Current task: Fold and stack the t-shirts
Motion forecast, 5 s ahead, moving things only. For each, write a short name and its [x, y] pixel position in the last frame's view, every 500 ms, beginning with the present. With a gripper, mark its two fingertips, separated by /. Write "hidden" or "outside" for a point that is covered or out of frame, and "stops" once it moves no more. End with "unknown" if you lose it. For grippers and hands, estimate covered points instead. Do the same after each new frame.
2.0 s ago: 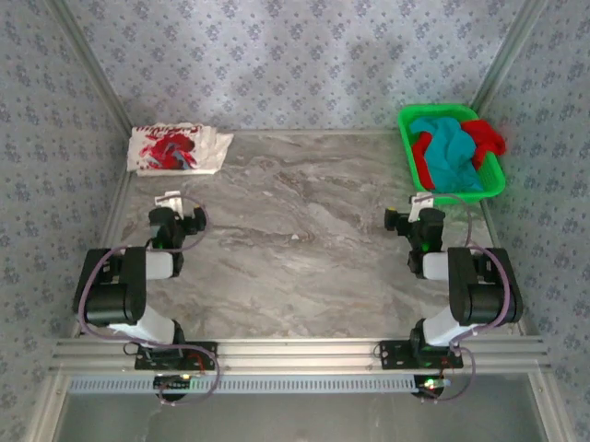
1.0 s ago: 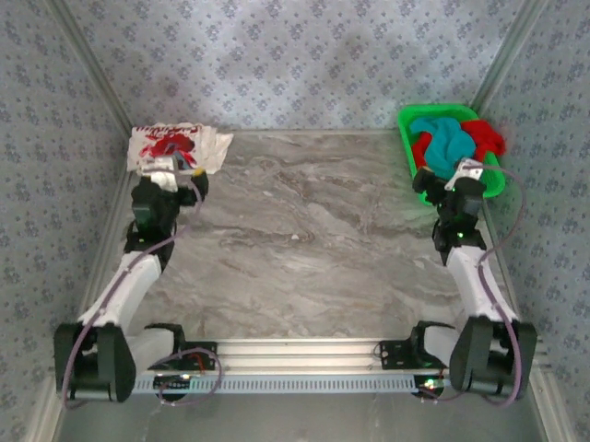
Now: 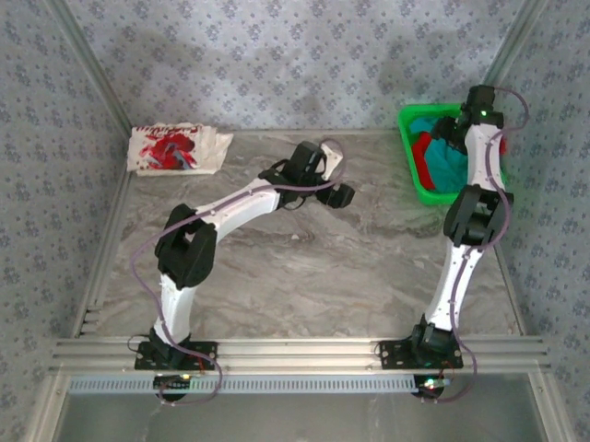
teal t-shirt with star print: [448, 153] [447, 153] [448, 145] [442, 117] [385, 105] [321, 155] [289, 206] [286, 215] stops
robot's left gripper: [326, 176]/[353, 179] [315, 182]/[343, 186] [314, 179]/[341, 184] [303, 176]/[331, 179] [270, 165]/[299, 167] [234, 169]/[266, 170] [196, 192]/[227, 187] [256, 213]/[280, 212] [285, 222]/[293, 221] [271, 203]/[283, 200] [276, 225]/[289, 220]
robot's right gripper: [440, 130]/[459, 140] [444, 143]/[449, 145] [459, 114]/[459, 114] [481, 54]/[482, 54] [431, 10]/[433, 10] [352, 36]/[354, 36] [288, 118]/[309, 113] [340, 200]/[360, 203] [336, 233]/[355, 235] [328, 257]/[346, 259] [327, 258]/[345, 260]

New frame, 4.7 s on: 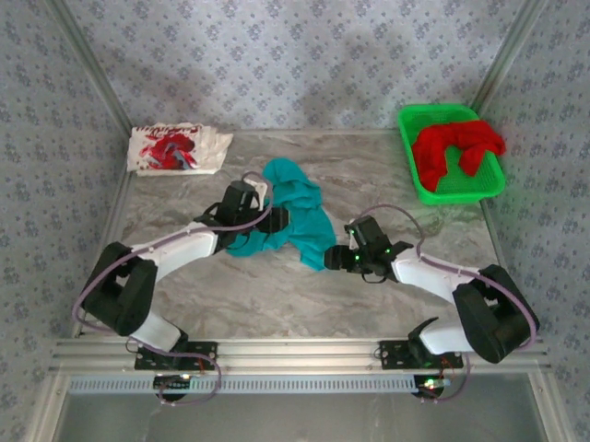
teal t-shirt with star print: [286, 215] [286, 215] [284, 213] [273, 230] [282, 244] [295, 255] [299, 256] [299, 257] [300, 255] [302, 250] [297, 249]
robot's left gripper: [270, 210]/[286, 204] [284, 222]/[286, 221] [266, 195]/[267, 194] [218, 178]/[219, 178] [207, 178]/[207, 178] [261, 123]/[262, 123] [245, 172]/[263, 165] [244, 232]/[265, 224] [253, 233]/[256, 231] [232, 224]/[232, 224] [216, 227]/[229, 220]
robot's right gripper: [327, 256]/[345, 258] [329, 261]/[343, 262] [331, 251]/[332, 251] [358, 206]/[359, 206] [366, 205]/[366, 205] [379, 213]/[380, 213] [369, 219]/[389, 223] [290, 260]/[312, 252] [292, 246]/[293, 246] [352, 212]/[353, 212] [369, 200]/[382, 202]

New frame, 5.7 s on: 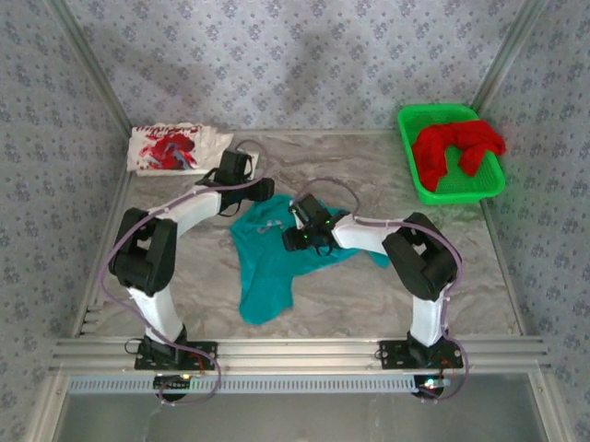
teal t-shirt with star print: [291, 248] [291, 247] [290, 246] [289, 245] [290, 241] [292, 221] [291, 211] [290, 225] [303, 218] [297, 202] [297, 203]
robot's left gripper: [249, 181]/[268, 175] [256, 188]/[256, 188] [237, 184]/[237, 184] [236, 178]/[236, 178] [227, 179]/[227, 179] [214, 157]/[215, 157] [183, 171]/[184, 171] [159, 175]/[159, 175] [191, 132]/[193, 131] [185, 177]/[207, 161] [195, 242]/[218, 223]
robot's right gripper: [287, 238]/[301, 233] [301, 222]/[302, 222] [309, 203]/[319, 201] [272, 231]/[286, 225] [302, 207]/[302, 207] [346, 163]/[347, 163] [415, 160]/[416, 160] [436, 173]/[437, 173] [407, 125]/[409, 126] [369, 152]/[391, 153] [363, 233]/[388, 242]

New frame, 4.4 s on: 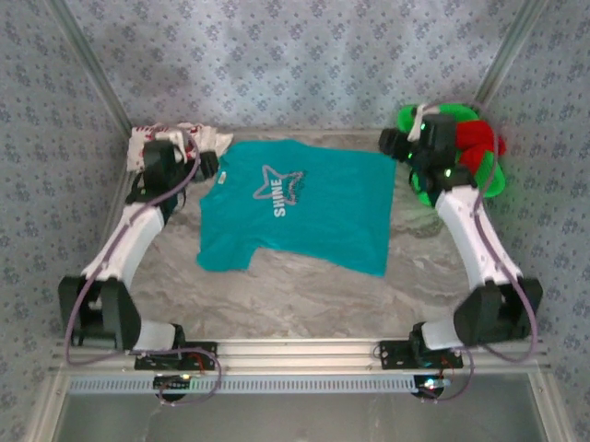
teal t-shirt with star print: [297, 202] [297, 203] [297, 203] [298, 193] [297, 199] [295, 220] [294, 225] [296, 228] [301, 240] [301, 244] [301, 248]
robot's left gripper: [182, 158]/[204, 143] [194, 236]/[216, 217] [209, 242]/[217, 235] [204, 213]/[204, 212] [198, 207]/[198, 206] [192, 256]/[208, 236] [222, 199]/[232, 189] [248, 209]/[254, 205] [262, 242]/[266, 239] [236, 159]/[251, 152] [251, 188]/[266, 184]
robot's right gripper: [389, 129]/[411, 133] [358, 232]/[384, 239] [367, 245]/[385, 256] [381, 225]/[382, 226] [389, 215]/[389, 216] [391, 243]/[405, 251] [363, 206]/[364, 206] [346, 197]/[347, 197] [343, 205]/[343, 205] [325, 206]/[326, 206] [329, 207]/[330, 208]

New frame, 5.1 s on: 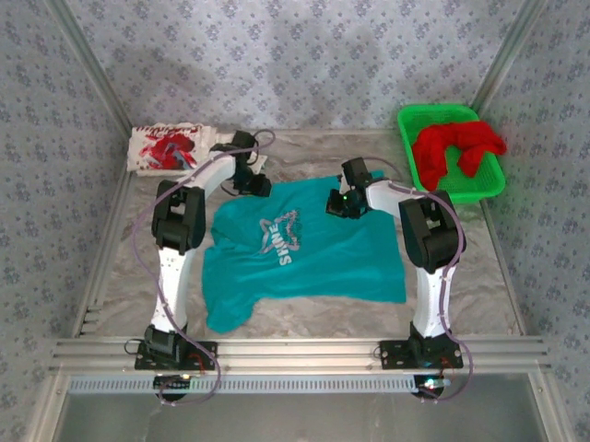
teal t-shirt with star print: [301, 249] [303, 248] [305, 249] [309, 251] [311, 251] [312, 251] [312, 250] [310, 246] [308, 241] [307, 234] [306, 225]
robot's left gripper: [256, 190]/[266, 188] [261, 185]/[261, 185] [292, 221]/[296, 221] [250, 197]/[268, 193] [269, 212]/[283, 209] [272, 203]/[284, 200] [278, 204]/[279, 203] [270, 183]/[270, 183] [261, 152]/[262, 152] [242, 115]/[254, 112] [217, 152]/[230, 147]
robot's right gripper: [329, 207]/[330, 207] [330, 206]/[331, 207] [335, 203]/[336, 203] [340, 202]/[340, 202] [340, 202]/[340, 203] [340, 202]/[340, 203] [340, 202]/[340, 203] [343, 202]/[343, 202] [346, 202]/[346, 202] [351, 199]/[351, 199] [354, 199]/[355, 199]

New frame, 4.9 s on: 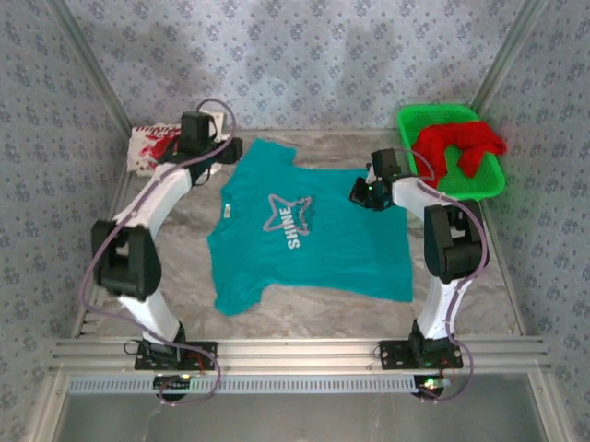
teal t-shirt with star print: [306, 227] [306, 216] [305, 204] stops
robot's left gripper: [215, 141]/[234, 134] [235, 203]/[242, 199] [239, 177]/[244, 173] [205, 199]/[218, 186] [211, 273]/[221, 258] [219, 275]/[228, 265] [226, 264]/[226, 263] [223, 243]/[223, 243] [222, 236]/[222, 236] stops
robot's right gripper: [353, 194]/[354, 195] [346, 199]/[346, 199] [341, 173]/[341, 173] [343, 168]/[349, 170] [347, 221]/[354, 222] [342, 214]/[350, 214] [340, 216]/[349, 216] [412, 229]/[421, 237] [403, 246]/[411, 255] [407, 245]/[415, 254] [402, 253]/[408, 261]

